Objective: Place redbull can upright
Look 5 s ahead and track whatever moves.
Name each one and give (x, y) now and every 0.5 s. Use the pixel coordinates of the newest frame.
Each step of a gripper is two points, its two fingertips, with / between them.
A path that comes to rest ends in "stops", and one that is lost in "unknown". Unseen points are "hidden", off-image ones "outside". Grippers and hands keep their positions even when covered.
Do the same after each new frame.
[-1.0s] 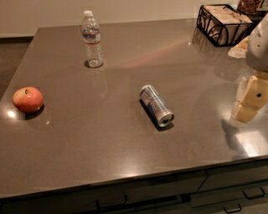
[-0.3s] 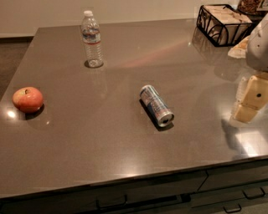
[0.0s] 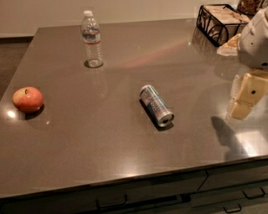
blue and silver Red Bull can: (157, 106) (157, 106) (157, 106) (157, 106) (157, 106) (157, 106) (157, 106) (157, 106) (157, 106) (159, 104) (153, 101)
robot gripper with beige fingers: (217, 52)/(229, 122) (187, 52)/(217, 116) (165, 58)/(208, 114) (148, 68)/(201, 114) (131, 78)/(194, 114) (127, 90)/(193, 115) (127, 98)/(193, 114) (130, 106)/(189, 114) (140, 116)/(178, 117) (144, 116)/(173, 116) (138, 109)/(163, 113)

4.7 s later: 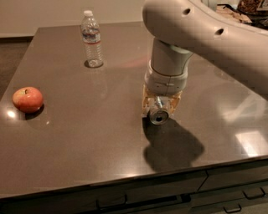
blue and silver Red Bull can: (160, 104) (149, 100) (139, 96) (130, 93) (125, 96) (123, 98) (119, 99) (117, 96) (115, 95) (113, 96) (111, 96)
robot gripper with beige fingers: (145, 116)/(171, 116) (134, 106)/(159, 112) (123, 95)/(146, 108) (113, 86)/(134, 105) (111, 82)/(123, 104) (113, 82)/(117, 102) (112, 81)/(111, 99) (113, 78)/(110, 94) (113, 78)/(108, 94) (111, 80)/(106, 96) (108, 79)/(104, 98)

